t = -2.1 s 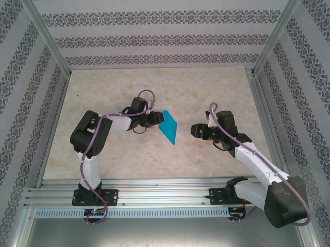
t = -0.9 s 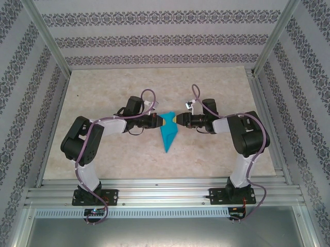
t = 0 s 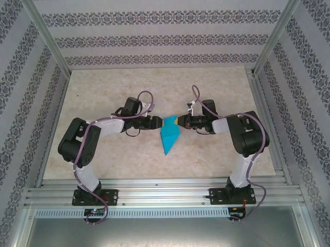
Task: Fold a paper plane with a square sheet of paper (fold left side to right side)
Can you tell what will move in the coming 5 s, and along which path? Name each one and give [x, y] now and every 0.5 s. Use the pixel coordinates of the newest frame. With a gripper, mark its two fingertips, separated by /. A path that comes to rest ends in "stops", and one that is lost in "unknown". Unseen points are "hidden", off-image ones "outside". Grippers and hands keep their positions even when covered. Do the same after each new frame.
blue folded paper: [170, 133] [171, 138] [171, 139] [172, 140] [173, 140] [174, 141] [176, 140] [174, 138] [173, 138] stops
robot's left gripper: [157, 126]/[163, 125] [152, 129]/[162, 134] [167, 145]/[177, 152] [168, 145]/[176, 151] [169, 148]/[173, 150] [171, 149]/[173, 150] [173, 150]/[175, 150] [172, 147]/[173, 147] [172, 147]/[173, 147] [172, 146]/[173, 146] [169, 146]/[175, 146]
robot's right gripper: [174, 123]/[174, 123] [176, 129]/[176, 129] [177, 130]/[177, 130] [177, 130]/[177, 130] [177, 130]/[177, 130] [181, 126]/[184, 128] [186, 132]/[190, 135] [186, 138]/[190, 141] [176, 137]/[177, 138] [173, 139]/[174, 140] [172, 139]/[173, 140]

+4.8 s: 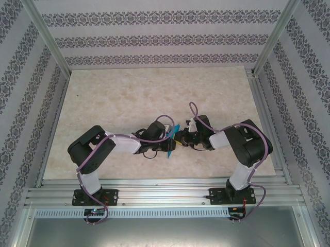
robot's left gripper: [171, 146]/[175, 146] [167, 143]/[174, 143] [165, 133]/[171, 133] [168, 135]/[171, 135] [168, 138]/[168, 138] stops
robot's right gripper: [172, 139]/[173, 140] [172, 139]/[173, 140] [172, 138]/[173, 139] [172, 138]/[173, 139] [173, 137]/[174, 139] [173, 142]/[178, 143] [169, 151]/[175, 150] [170, 153]/[173, 152] [171, 155]/[172, 155] stops

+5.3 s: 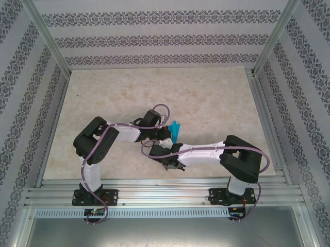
robot's right gripper: [172, 160]/[173, 159] [170, 161]/[178, 158] [171, 144]/[174, 145] [167, 146]/[169, 147] [167, 146]/[169, 147] [166, 148]/[169, 148] [166, 149]/[168, 149] [166, 152]/[168, 153] [165, 154]/[167, 154] [165, 157]/[167, 157] [173, 151]/[175, 152]

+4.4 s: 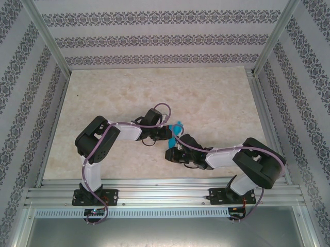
robot's left gripper: [171, 136]/[171, 136] [171, 136]/[171, 136] [171, 136]/[171, 136] [171, 136]/[171, 136] [171, 136]/[171, 136] [162, 135]/[165, 135] [175, 145]/[176, 145] [175, 149]/[175, 149] stops
robot's right gripper: [165, 157]/[167, 157] [171, 155]/[173, 155] [177, 133]/[179, 134] [174, 133]/[176, 134] [174, 135]/[176, 136] [175, 135]/[176, 136] [175, 135]/[176, 136] [175, 135]/[176, 136] [175, 133]/[177, 134] [175, 127]/[177, 128] [184, 113]/[186, 114]

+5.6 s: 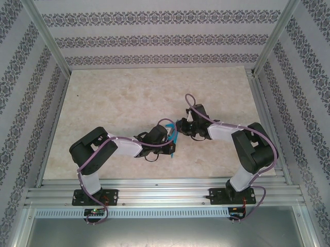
blue folded paper: [172, 135] [173, 136] [172, 136] [172, 135] [172, 135] [172, 135] [172, 135] [174, 136] [178, 137] [181, 137] [182, 138]
robot's left gripper: [174, 149]/[174, 149] [174, 150]/[175, 150] [173, 154]/[174, 154] [174, 160]/[175, 160] [167, 168]/[168, 169] [142, 135]/[146, 134] [126, 135]/[132, 133] [123, 137]/[130, 134] [123, 138]/[130, 135] stops
robot's right gripper: [175, 128]/[177, 128] [175, 134]/[176, 135] [175, 135]/[177, 135] [175, 135]/[176, 135] [175, 131]/[178, 132] [170, 127]/[177, 127] [163, 132]/[170, 130] [170, 138]/[177, 134] [178, 139]/[179, 139] [182, 135]/[182, 135] [182, 138]/[184, 138]

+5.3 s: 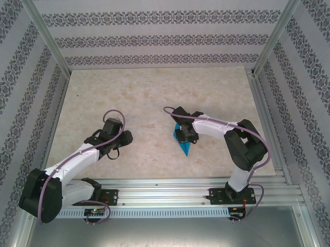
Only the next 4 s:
blue folded paper: [183, 138] [183, 138] [186, 131] [189, 110] [190, 98] stops
robot's left gripper: [122, 139]/[130, 137] [122, 140]/[130, 137] [122, 139]/[130, 137] [122, 138]/[131, 136] [119, 139]/[135, 134] [118, 139]/[135, 134] [118, 139]/[135, 134] [104, 130]/[122, 124] [85, 123]/[104, 116]
robot's right gripper: [182, 141]/[185, 140] [180, 140]/[185, 140] [187, 138]/[187, 138] [190, 110]/[190, 110] [191, 100]/[191, 100] [192, 102]/[194, 102] [192, 97]/[197, 96] [211, 104]/[222, 104] [223, 119]/[241, 122]

